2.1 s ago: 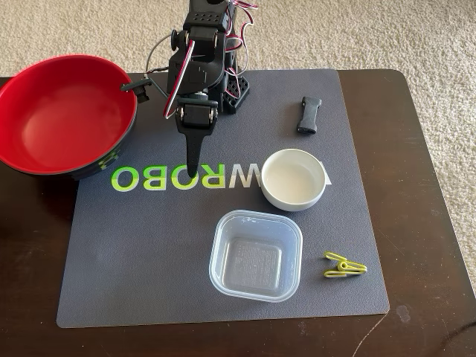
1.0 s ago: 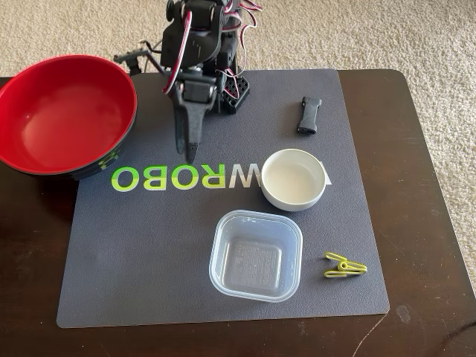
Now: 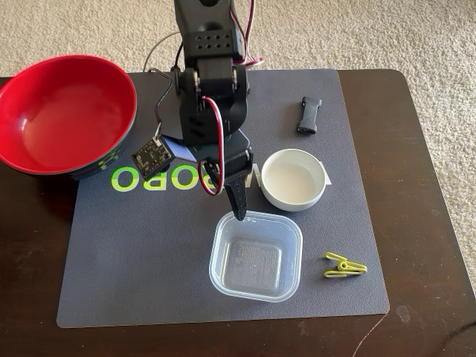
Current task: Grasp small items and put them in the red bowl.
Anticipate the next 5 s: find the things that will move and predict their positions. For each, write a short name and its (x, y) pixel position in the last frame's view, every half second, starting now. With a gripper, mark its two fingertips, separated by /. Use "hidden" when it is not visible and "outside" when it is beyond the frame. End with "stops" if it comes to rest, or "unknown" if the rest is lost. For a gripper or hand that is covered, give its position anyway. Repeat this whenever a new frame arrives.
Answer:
clear plastic container: (256, 256) (256, 256) (206, 215) (107, 132) (65, 109) (68, 120) stops
small white bowl: (293, 179) (293, 179) (293, 179) (293, 179) (293, 179) (293, 179) (293, 179) (293, 179) (281, 182) (210, 180) (103, 125)
black robot gripper: (241, 219)/(220, 192) (240, 255)/(223, 233) (196, 185)/(191, 180) (123, 102)/(123, 97) (74, 68)/(91, 57) (153, 115)/(140, 98) (251, 152)/(211, 141) (277, 167)/(241, 162) (266, 180)/(240, 177) (196, 163)/(193, 159) (110, 109)/(112, 104)

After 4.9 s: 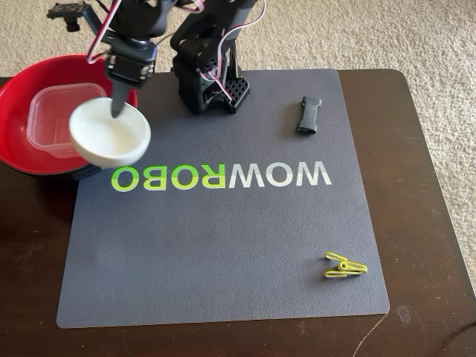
small white bowl: (109, 132) (78, 96) (75, 105) (72, 113) (69, 122) stops
yellow wire clip: (344, 266) (344, 266) (344, 266) (344, 266) (344, 266) (344, 266) (335, 253) hidden (151, 158) (106, 106) (75, 86)
black robot gripper: (115, 117)/(116, 112) (91, 80)/(94, 76) (180, 138)/(174, 127) (268, 195)/(255, 179) (357, 253)/(335, 231) (353, 271)/(336, 248) (339, 266)/(330, 250) (310, 254)/(305, 246) (193, 200)/(192, 192) (85, 108)/(89, 101) (105, 83)/(97, 77)

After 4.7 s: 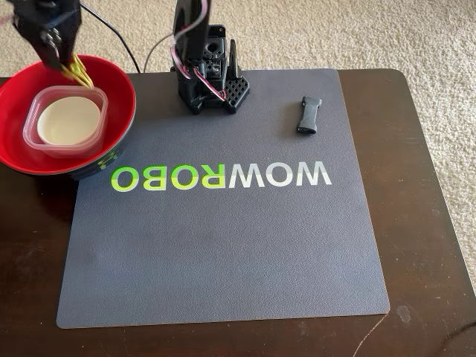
yellow wire clip: (76, 71) (74, 95) (72, 119) (72, 123) stops
black bone-shaped piece: (309, 115) (309, 115) (309, 115) (309, 115) (309, 115) (309, 115) (285, 120) (224, 132) (164, 143) (112, 121) (87, 81)
black robot gripper: (59, 71)/(65, 65) (136, 92)/(118, 86) (213, 113)/(172, 107) (286, 131)/(237, 135) (312, 112)/(269, 120) (329, 104)/(294, 112) (297, 119)/(264, 120) (228, 135)/(209, 131) (160, 150)/(154, 142) (104, 128)/(107, 118) (73, 91)/(83, 77)

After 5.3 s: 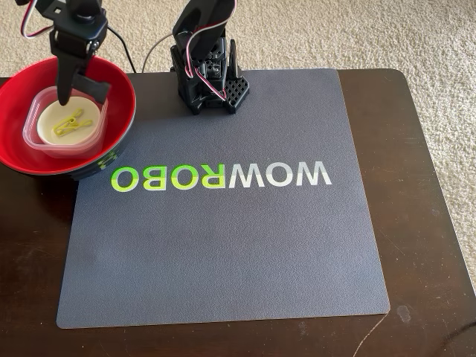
black bone-shaped piece: (83, 85) (83, 98) (83, 112) (83, 123) stops
black robot gripper: (63, 105)/(80, 83) (66, 118)/(84, 93) (68, 132)/(87, 103) (90, 141)/(106, 115) (175, 137)/(176, 132) (191, 151)/(191, 147) (207, 165)/(207, 161) (208, 171)/(208, 167) stops

